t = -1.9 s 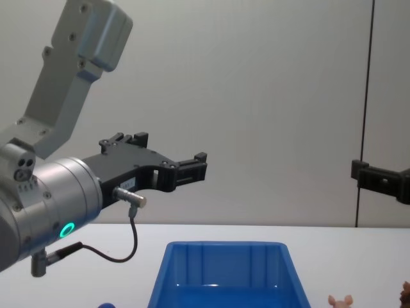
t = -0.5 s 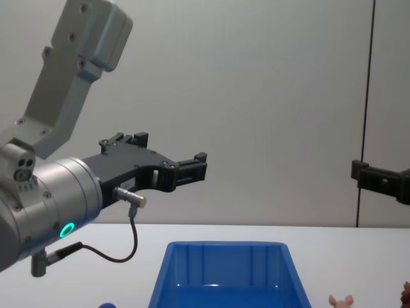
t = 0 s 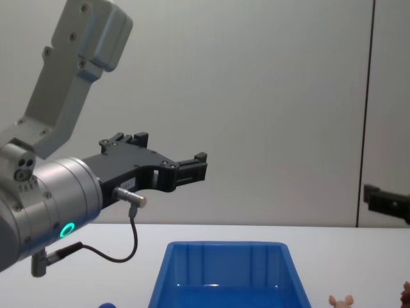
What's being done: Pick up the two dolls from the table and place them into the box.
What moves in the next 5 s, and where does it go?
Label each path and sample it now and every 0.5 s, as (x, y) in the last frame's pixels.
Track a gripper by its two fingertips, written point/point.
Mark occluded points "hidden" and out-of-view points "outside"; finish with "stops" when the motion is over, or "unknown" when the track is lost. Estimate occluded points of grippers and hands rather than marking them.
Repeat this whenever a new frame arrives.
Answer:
brown toy lion: (407, 300) (407, 300) (407, 300) (407, 300) (407, 300) (404, 299) (379, 272) (355, 245) (331, 218) (258, 247) (210, 302)
right gripper: (368, 193)/(409, 183) (379, 232)/(409, 223) (386, 275)/(409, 267) (394, 303)/(409, 300) outside outside outside outside (322, 226)/(348, 217) (245, 239)/(275, 228) (209, 256)/(257, 239)

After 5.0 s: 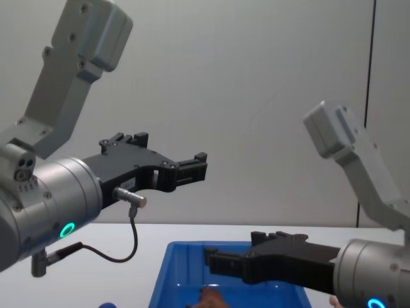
pink toy pig: (341, 305) (341, 305) (341, 305) (341, 305) (341, 305) (342, 304) (343, 299) (339, 274) (310, 254) (260, 285) (247, 292)
right gripper: (209, 256)/(257, 239) (243, 253)/(297, 236) (295, 261)/(354, 244) (304, 278)/(359, 267) (312, 295)/(365, 290) (321, 307)/(369, 307) (329, 307)/(364, 303) (327, 285)/(355, 277) (297, 249)/(326, 240) (245, 244)/(275, 235) (258, 236)/(297, 226)

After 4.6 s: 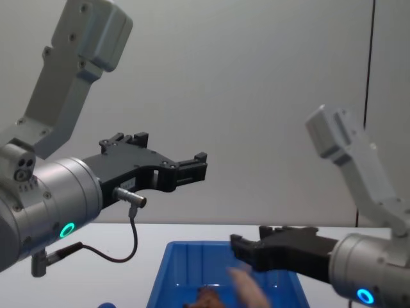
pink toy pig: (250, 291) (246, 293) (243, 294) stops
left gripper: (201, 160)/(142, 140) (201, 160)/(142, 140) (201, 160)/(142, 140) (201, 161)/(141, 140) (199, 162)/(140, 142) (178, 184)/(118, 167) (153, 229)/(94, 215) (136, 268)/(79, 257) (131, 289)/(77, 281) (129, 305)/(81, 301) (124, 307)/(88, 305)
right gripper: (235, 243)/(265, 234) (264, 234)/(305, 224) (293, 225)/(345, 214) (321, 220)/(380, 209) (349, 221)/(409, 211) (356, 221)/(409, 212) stops

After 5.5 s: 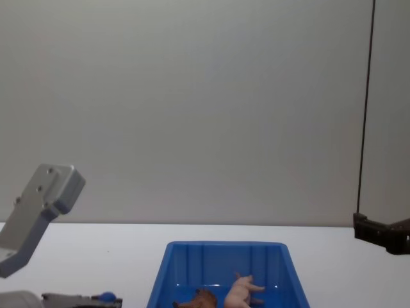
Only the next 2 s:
brown toy lion: (201, 303) (201, 303) (202, 303) (206, 303) (209, 303)
blue toy figure: (108, 303) (135, 262) (160, 237) (173, 273) (184, 302)
left gripper: (118, 306)/(96, 304) (144, 258)/(125, 254) (174, 218)/(153, 212) (219, 210)/(183, 196) (256, 204)/(208, 184)

